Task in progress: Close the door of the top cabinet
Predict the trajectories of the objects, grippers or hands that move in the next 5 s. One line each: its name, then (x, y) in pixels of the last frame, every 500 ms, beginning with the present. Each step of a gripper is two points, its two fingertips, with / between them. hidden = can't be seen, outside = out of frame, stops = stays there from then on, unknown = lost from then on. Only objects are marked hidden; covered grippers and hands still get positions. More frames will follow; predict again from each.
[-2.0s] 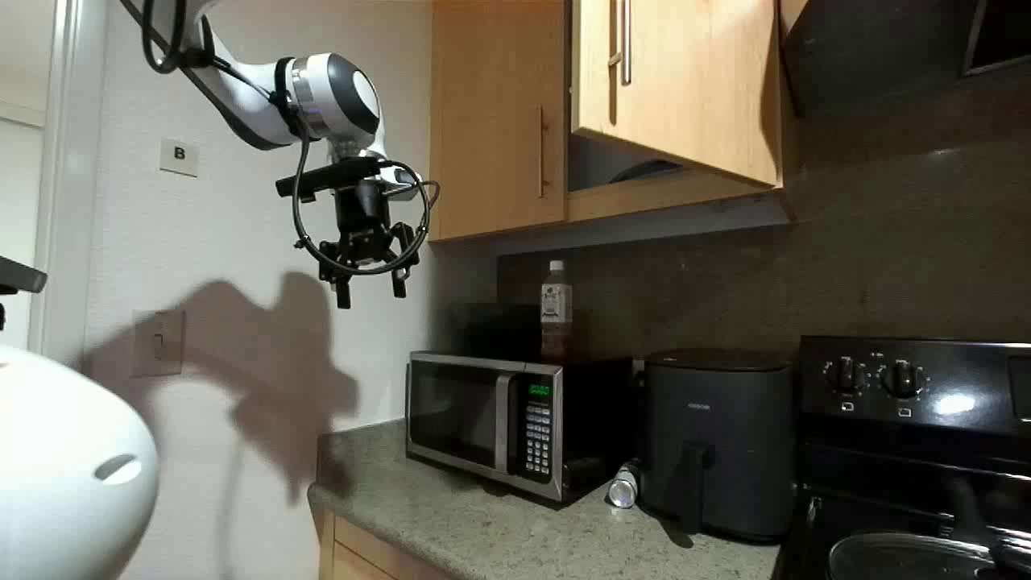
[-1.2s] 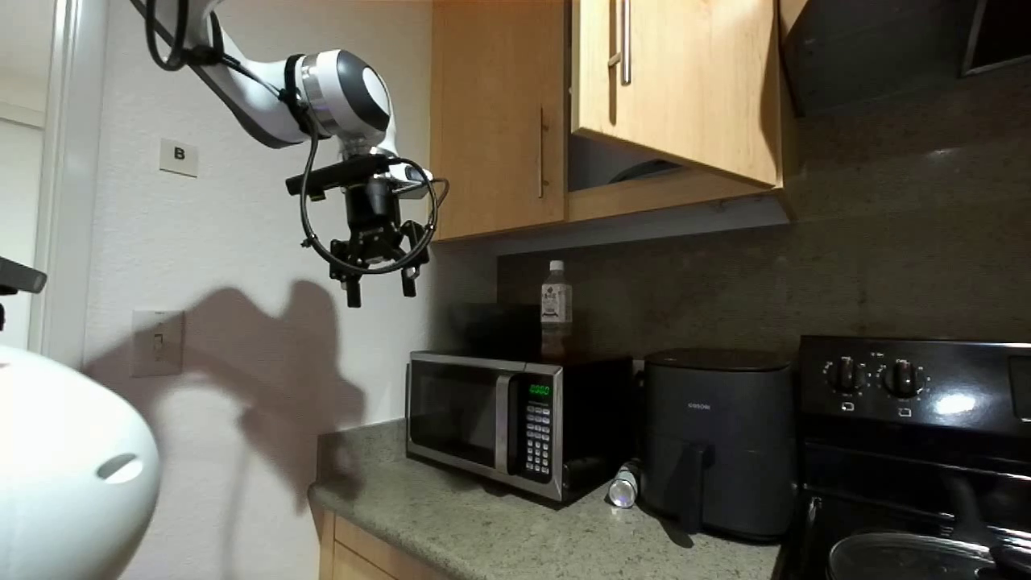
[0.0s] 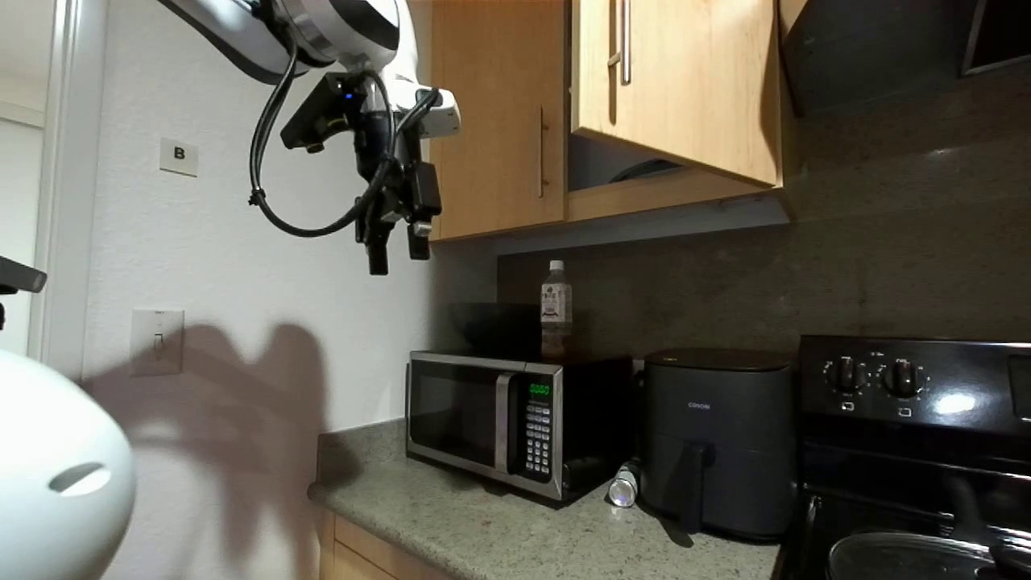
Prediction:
gripper: (420, 259)/(383, 275) (485, 213)/(458, 229) (513, 189)/(490, 204) (552, 164)/(533, 166) (557, 159)/(540, 160) (593, 132)/(580, 129) (596, 135)/(580, 132) (563, 160)/(539, 163) (547, 153)/(504, 165) stops

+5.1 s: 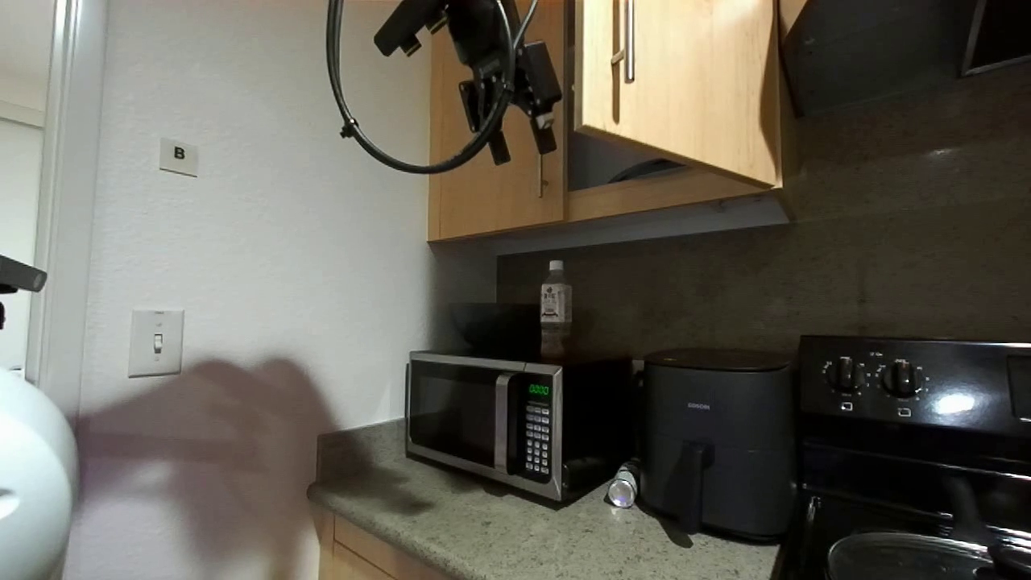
gripper: (547, 152)/(507, 163) (541, 127)/(517, 137) (493, 148)/(472, 154) (477, 145)/(458, 151) (511, 118)/(495, 126) (544, 55)/(533, 70) (563, 47)/(550, 60) (590, 35)/(574, 47) (626, 36)/(606, 48) (643, 47)/(620, 58) (623, 65)/(597, 77)

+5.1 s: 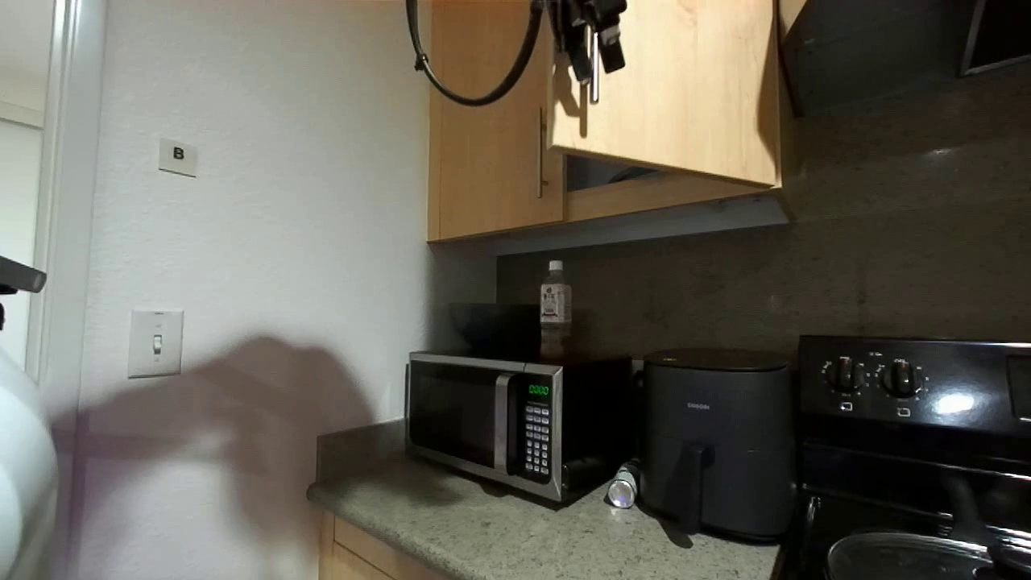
gripper: (616, 70)/(590, 82) (537, 107)/(508, 118) (528, 108)/(499, 119) (548, 78)/(522, 92) (598, 48)/(574, 55) (623, 62)/(596, 62) (608, 87)/(582, 83) (545, 115)/(519, 110) (539, 118)/(512, 113) (539, 118)/(512, 113) (537, 127)/(510, 122)

